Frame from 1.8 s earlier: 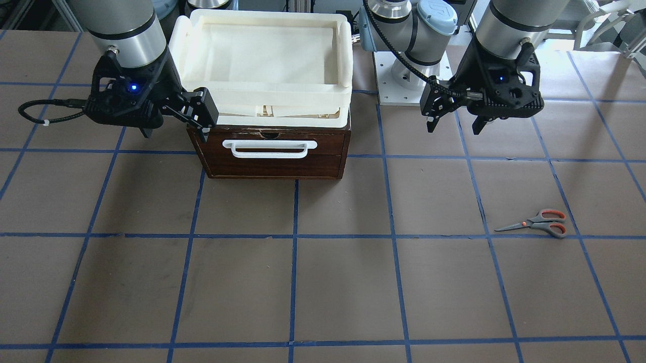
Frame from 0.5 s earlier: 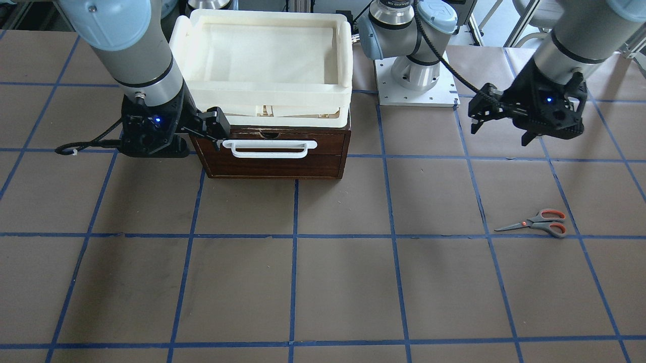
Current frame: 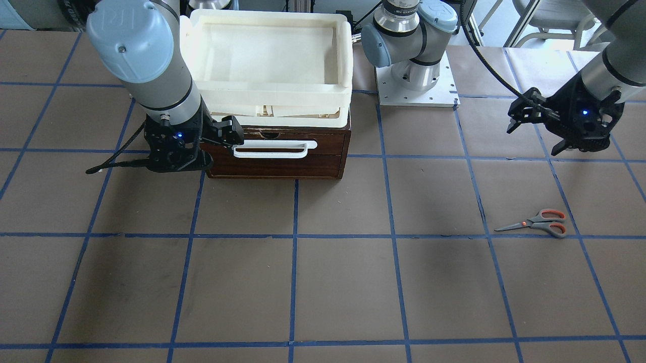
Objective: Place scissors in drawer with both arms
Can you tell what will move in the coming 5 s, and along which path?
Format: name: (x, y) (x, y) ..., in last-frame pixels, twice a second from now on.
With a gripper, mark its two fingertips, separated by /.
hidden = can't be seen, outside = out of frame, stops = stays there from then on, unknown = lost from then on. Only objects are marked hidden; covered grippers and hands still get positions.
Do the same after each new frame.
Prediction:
robot's left gripper: (565, 164)/(530, 137) (570, 202)/(547, 169) (568, 228)/(550, 195) (556, 237)/(542, 204) (547, 239)/(534, 207) (544, 243)/(531, 212) (539, 244)/(527, 213) (538, 243)/(527, 215) (535, 239)/(530, 223) stops
robot's right gripper: (238, 153)/(194, 163) (255, 158)/(220, 185) (258, 156)/(239, 192) (264, 154)/(256, 191) (265, 157)/(259, 189) (263, 157)/(258, 188) (264, 154)/(259, 186) (263, 147)/(258, 178) (263, 149)/(258, 180) (263, 152)/(259, 183) (263, 157)/(260, 183)

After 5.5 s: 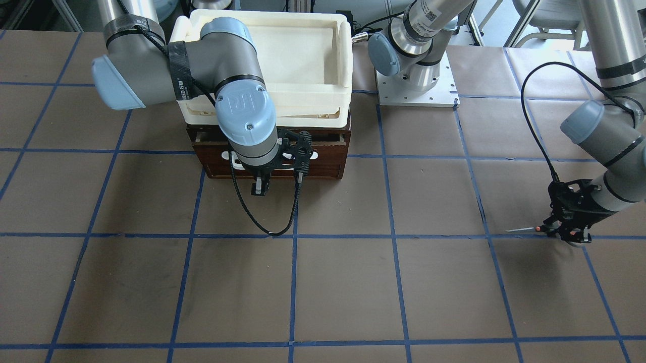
orange and grey scissors: (549, 229) (551, 229) (551, 228) (550, 227) (549, 226) (542, 221) (519, 211) (497, 200) (445, 188) (389, 175) (340, 173)
wooden drawer with white handle: (272, 144) (271, 148) (270, 155) (269, 165) (267, 173) (266, 179) stops
robot's left gripper: (546, 237)/(543, 226) (550, 237)/(546, 226) (552, 236)/(548, 225) (549, 235)/(546, 223) (548, 234)/(545, 222) (549, 230)/(546, 218) (537, 221)/(534, 208) (503, 209)/(500, 195) (462, 196)/(458, 182) (391, 183)/(388, 169) (323, 179)/(320, 165)
robot's right gripper: (264, 166)/(262, 182) (264, 175)/(262, 190) (266, 191)/(265, 207) (263, 214)/(261, 229) (259, 230)/(256, 246) (262, 237)/(259, 252) (264, 239)/(262, 254) (265, 243)/(263, 259) (262, 214)/(241, 252) (215, 173)/(168, 201) (206, 152)/(150, 162)

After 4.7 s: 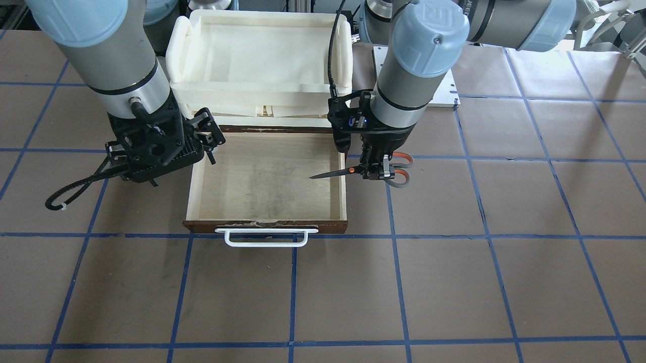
orange and grey scissors: (370, 171) (325, 174) (293, 176) (287, 176) (288, 178) (289, 180) (289, 183) stops
robot's left gripper: (366, 178)/(362, 165) (308, 181)/(305, 168) (287, 183)/(285, 171) (282, 182)/(280, 170) (282, 187)/(280, 174) (282, 189)/(280, 176) (283, 188)/(280, 173) (282, 189)/(279, 166) (306, 180)/(299, 156) (374, 161)/(352, 136) (433, 134)/(388, 110)
robot's right gripper: (209, 162)/(156, 183) (206, 150)/(150, 156) (207, 147)/(151, 152) (210, 146)/(154, 152) (210, 146)/(154, 152) (210, 147)/(155, 152) (210, 148)/(154, 153) (209, 149)/(154, 155) (210, 149)/(154, 155) (209, 142)/(153, 147) (210, 141)/(153, 147)

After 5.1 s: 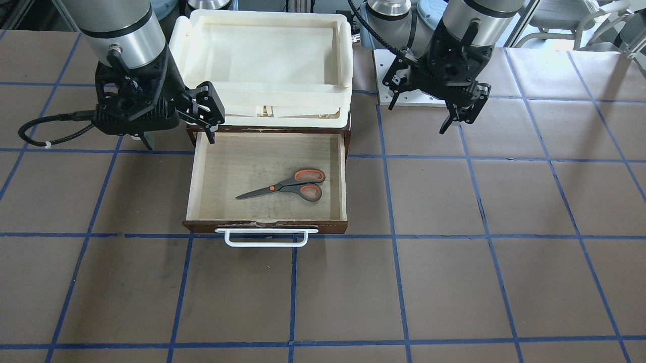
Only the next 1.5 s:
robot's left gripper: (439, 131)/(393, 110) (471, 120)/(425, 113) (473, 114)/(427, 109) (482, 112)/(435, 112)

